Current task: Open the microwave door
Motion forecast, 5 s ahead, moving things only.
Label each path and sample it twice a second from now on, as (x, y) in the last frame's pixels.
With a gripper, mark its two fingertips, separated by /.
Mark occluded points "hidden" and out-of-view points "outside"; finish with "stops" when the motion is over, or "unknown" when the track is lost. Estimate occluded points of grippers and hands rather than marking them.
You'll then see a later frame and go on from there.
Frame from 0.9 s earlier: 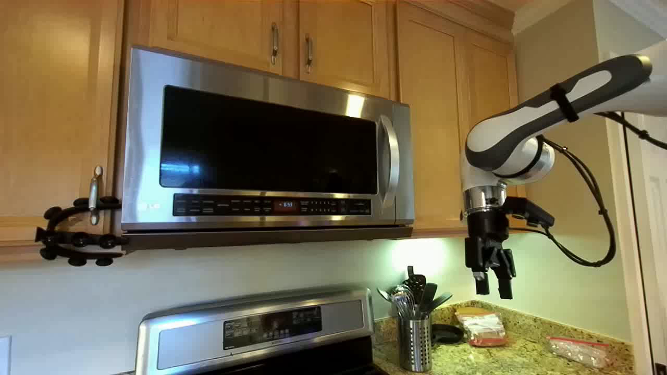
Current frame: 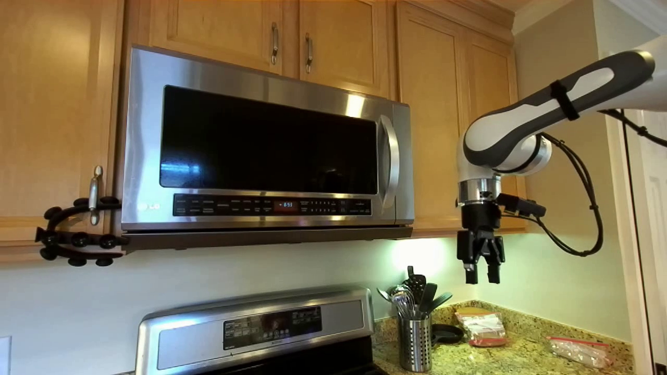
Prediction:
gripper: (494, 283)/(474, 284) (462, 231)/(445, 240) (432, 198)/(413, 206) (430, 194)/(409, 201) (420, 182)/(398, 186) (411, 165)/(387, 164) (397, 169)/(384, 166) (392, 170)/(385, 169) (387, 171)/(386, 171) (396, 169)/(395, 169) (414, 164)/(402, 165)

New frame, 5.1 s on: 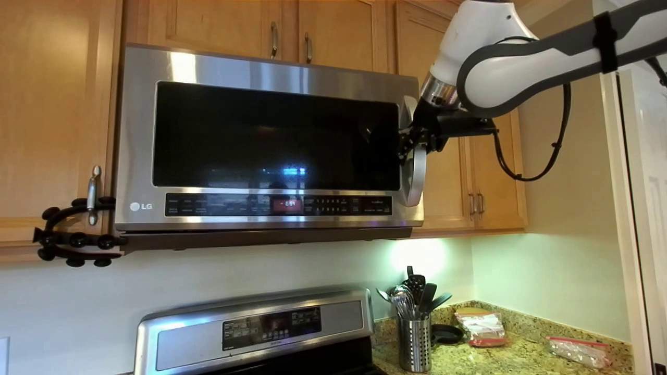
stainless steel microwave door: (276, 143) (277, 141) (278, 140) (278, 139) (279, 138) (280, 138) (280, 138) (280, 138) (281, 137) (282, 133) (283, 130)
gripper: (415, 162)/(401, 164) (424, 161)/(394, 160) (441, 175)/(405, 176) (486, 171)/(445, 177) (509, 161)/(470, 163) (495, 169)/(463, 166) (461, 192)/(436, 186) (438, 206)/(415, 202) (436, 211)/(413, 209) (436, 210)/(413, 210) (447, 197)/(425, 198)

